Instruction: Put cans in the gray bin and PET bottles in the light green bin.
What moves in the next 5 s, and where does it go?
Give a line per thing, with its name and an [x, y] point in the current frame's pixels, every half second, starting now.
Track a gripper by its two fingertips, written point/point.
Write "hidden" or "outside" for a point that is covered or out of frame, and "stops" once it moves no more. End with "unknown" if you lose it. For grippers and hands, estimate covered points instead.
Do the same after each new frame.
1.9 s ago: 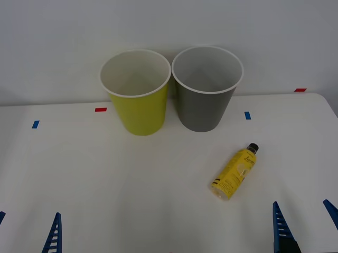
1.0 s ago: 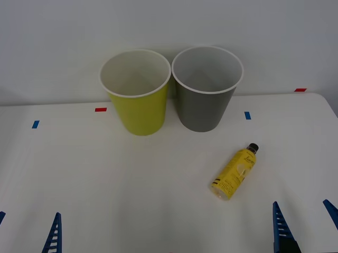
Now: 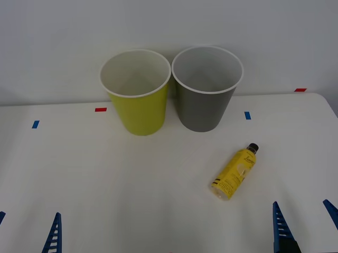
robot's right gripper: [278, 205]/[324, 203] [278, 205]/[324, 203] [278, 206]/[324, 204] [275, 205]/[321, 203] [280, 203]/[325, 202] [284, 184]/[326, 189] [286, 170]/[324, 183] [277, 165]/[311, 184] [258, 162]/[289, 185] [249, 155]/[279, 177] [236, 146]/[265, 166]

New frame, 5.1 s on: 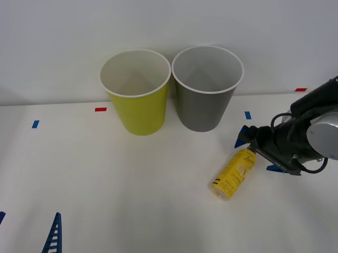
yellow PET bottle: [234, 173] [234, 173] [234, 173] [234, 173] [235, 173] [238, 174] [244, 174] [246, 166] [243, 147] [235, 120] [216, 91]
robot's right gripper: [237, 146]/[266, 167] [231, 149]/[259, 171] [230, 157]/[258, 175] [224, 161]/[253, 179] [226, 161]/[251, 176] [236, 166]/[241, 169] [241, 167]/[247, 169] [239, 157]/[244, 158] [236, 141]/[241, 140] [225, 114]/[231, 111] [204, 83]/[210, 80]

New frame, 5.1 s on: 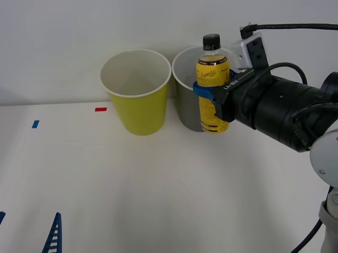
yellow PET bottle: [213, 87] [179, 45] [149, 29] [137, 21] [134, 22] [134, 19] [131, 32] [133, 75] [138, 98] [131, 96] [133, 95]
robot's right gripper: [199, 80]/[206, 76] [165, 37]/[172, 34] [132, 17]/[139, 14] [120, 7]/[127, 4] [119, 11]/[126, 9] [120, 6]/[127, 2] [112, 8]/[120, 4] [90, 17]/outside [95, 17]/outside [147, 10]/outside [204, 32]/[250, 19]

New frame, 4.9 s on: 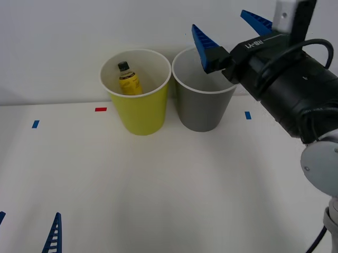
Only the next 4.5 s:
robot's right gripper: [196, 27]/[241, 14] [245, 59]/[295, 50] [269, 85]/[318, 82] [281, 110]/[331, 106] [289, 147]/outside [296, 186]/outside [292, 202]/outside stops

